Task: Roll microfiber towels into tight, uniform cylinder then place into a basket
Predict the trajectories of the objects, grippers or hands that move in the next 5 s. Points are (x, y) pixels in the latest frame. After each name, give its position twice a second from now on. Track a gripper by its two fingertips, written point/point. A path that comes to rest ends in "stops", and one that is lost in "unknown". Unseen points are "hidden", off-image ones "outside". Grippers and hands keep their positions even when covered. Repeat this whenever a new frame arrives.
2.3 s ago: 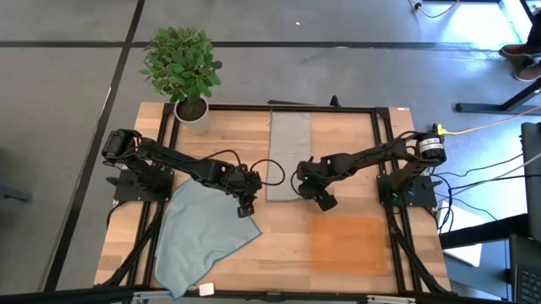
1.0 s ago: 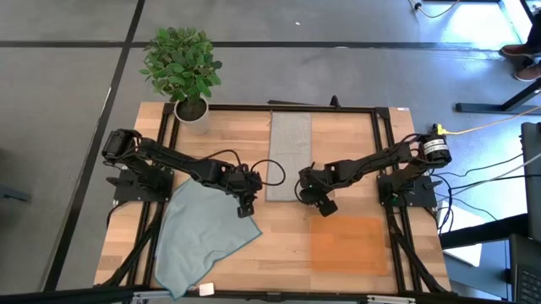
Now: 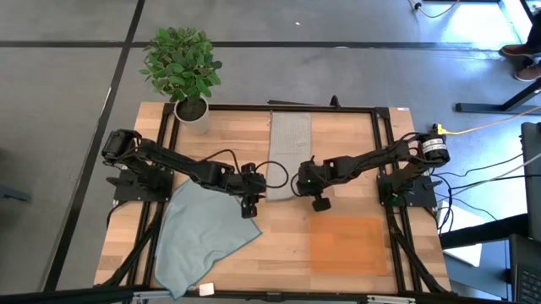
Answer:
robot's left gripper: (265, 193)/(266, 197) (272, 194)/(273, 198) (275, 199)/(275, 203) (274, 198)/(274, 202) (274, 198)/(274, 202) (273, 198)/(273, 202) (271, 198)/(271, 198) (271, 189)/(271, 189) (270, 177)/(270, 177) (273, 174)/(273, 174) (275, 174)/(275, 174)
robot's right gripper: (303, 191)/(303, 190) (303, 191)/(303, 190) (302, 191)/(302, 191) (302, 191)/(302, 191) (302, 191)/(302, 191) (301, 191)/(301, 191) (303, 194)/(303, 193) (305, 190)/(304, 189) (305, 177)/(305, 177) (307, 172)/(307, 172) (307, 174)/(307, 173)

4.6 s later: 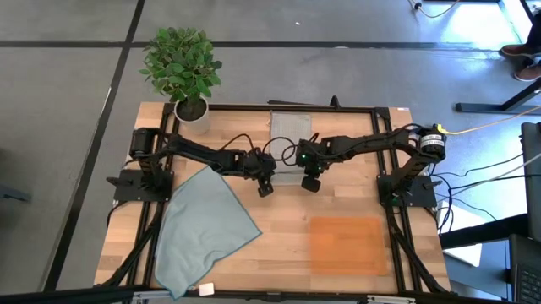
robot's left gripper: (273, 174)/(273, 174) (275, 173)/(275, 173) (278, 168)/(279, 172) (278, 162)/(280, 166) (273, 171)/(274, 175) (273, 174)/(274, 178) (273, 176)/(274, 181) (273, 189)/(273, 193) (276, 183)/(277, 188) stops
robot's right gripper: (307, 173)/(307, 172) (307, 174)/(307, 172) (309, 174)/(311, 166) (310, 172)/(313, 163) (309, 189)/(307, 180) (310, 186)/(309, 177) (307, 182)/(307, 181) stops

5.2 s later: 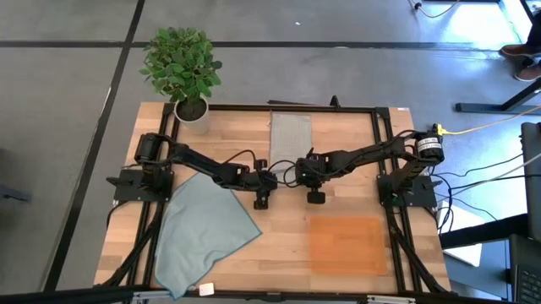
robot's left gripper: (275, 183)/(275, 188) (273, 184)/(273, 188) (271, 192)/(271, 192) (273, 186)/(273, 186) (273, 183)/(273, 183) (274, 176)/(274, 176) (276, 169)/(276, 169) (276, 167)/(276, 167) (275, 162)/(277, 165) (274, 159)/(276, 162) (274, 166)/(275, 170)
robot's right gripper: (306, 183)/(306, 182) (306, 184)/(306, 183) (308, 188)/(308, 188) (311, 192)/(311, 191) (310, 184)/(310, 184) (311, 175)/(311, 175) (311, 169)/(312, 169) (310, 168)/(311, 167) (311, 162)/(315, 159) (311, 161)/(315, 157) (313, 174)/(312, 167)

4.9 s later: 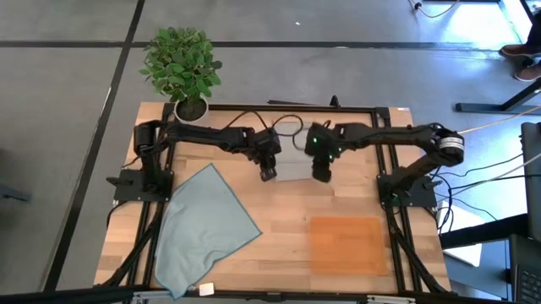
robot's left gripper: (274, 163)/(275, 166) (275, 175)/(276, 179) (276, 179)/(276, 182) (276, 178)/(276, 184) (276, 176)/(276, 182) (280, 176)/(280, 181) (278, 174)/(278, 180) (279, 176)/(278, 182) (279, 173)/(278, 179) (279, 176)/(279, 182) (277, 178)/(277, 179)
robot's right gripper: (313, 168)/(313, 162) (312, 180)/(311, 173) stops

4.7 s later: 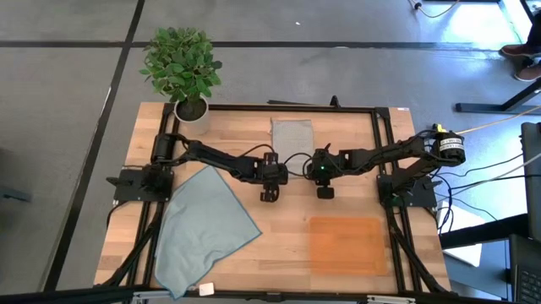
robot's left gripper: (278, 176)/(278, 182) (277, 178)/(277, 178) (277, 179)/(277, 179) (277, 179)/(277, 179) (273, 188)/(273, 188) (274, 181)/(274, 181) (273, 176)/(273, 176) (274, 166)/(274, 166) (275, 156)/(275, 156) (276, 153)/(276, 153) (275, 150)/(275, 151)
robot's right gripper: (310, 179)/(310, 174) (311, 176)/(310, 171) (310, 176)/(310, 171) (310, 176)/(310, 175) (309, 192)/(309, 191) (311, 185)/(311, 185) (311, 175)/(311, 175) (311, 167)/(311, 167) (311, 158)/(311, 158) stops

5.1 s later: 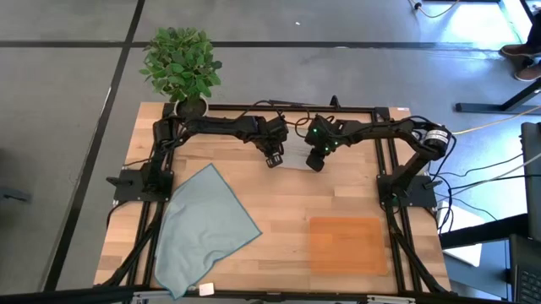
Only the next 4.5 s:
robot's left gripper: (275, 149)/(276, 151) (274, 143)/(276, 148) (267, 137)/(270, 142) (265, 136)/(267, 141) (263, 139)/(266, 144) (264, 142)/(266, 147) (264, 142)/(267, 147) (273, 155)/(275, 160) (280, 170)/(280, 175) (280, 167)/(280, 173)
robot's right gripper: (310, 157)/(312, 153) (307, 153)/(310, 147) (300, 159)/(302, 153) (301, 163)/(303, 157) (306, 173)/(305, 166) (309, 173)/(308, 165) (311, 170)/(311, 164) stops

